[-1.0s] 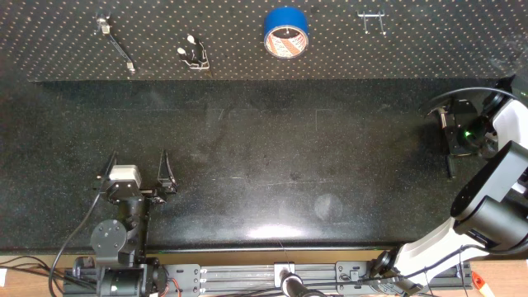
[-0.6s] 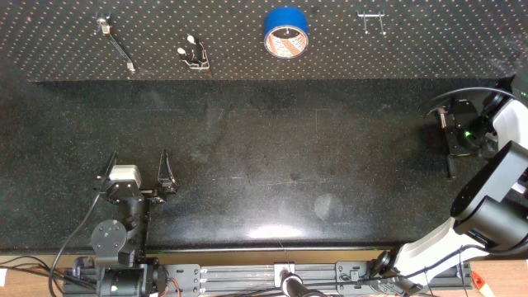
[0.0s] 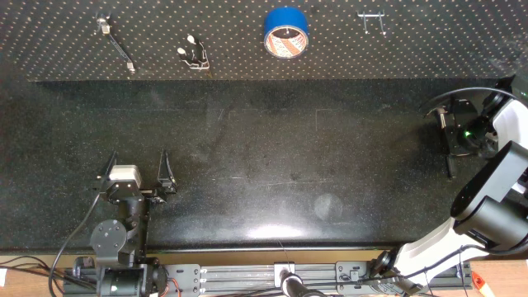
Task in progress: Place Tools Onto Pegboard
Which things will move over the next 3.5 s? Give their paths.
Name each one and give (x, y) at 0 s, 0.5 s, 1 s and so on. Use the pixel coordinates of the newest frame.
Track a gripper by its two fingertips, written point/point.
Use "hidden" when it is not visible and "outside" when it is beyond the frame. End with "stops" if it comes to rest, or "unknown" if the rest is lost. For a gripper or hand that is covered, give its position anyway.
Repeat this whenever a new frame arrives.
small claw hammer with black handle: (446, 140) (458, 105) (381, 54) (371, 51) (370, 43) stops
right gripper: (442, 139)/(451, 137) (450, 116)/(461, 116) (377, 70)/(387, 69) (369, 70)/(378, 69) (363, 68)/(387, 67) (360, 121)/(401, 116) (360, 145)/(408, 140) (361, 148)/(409, 143)

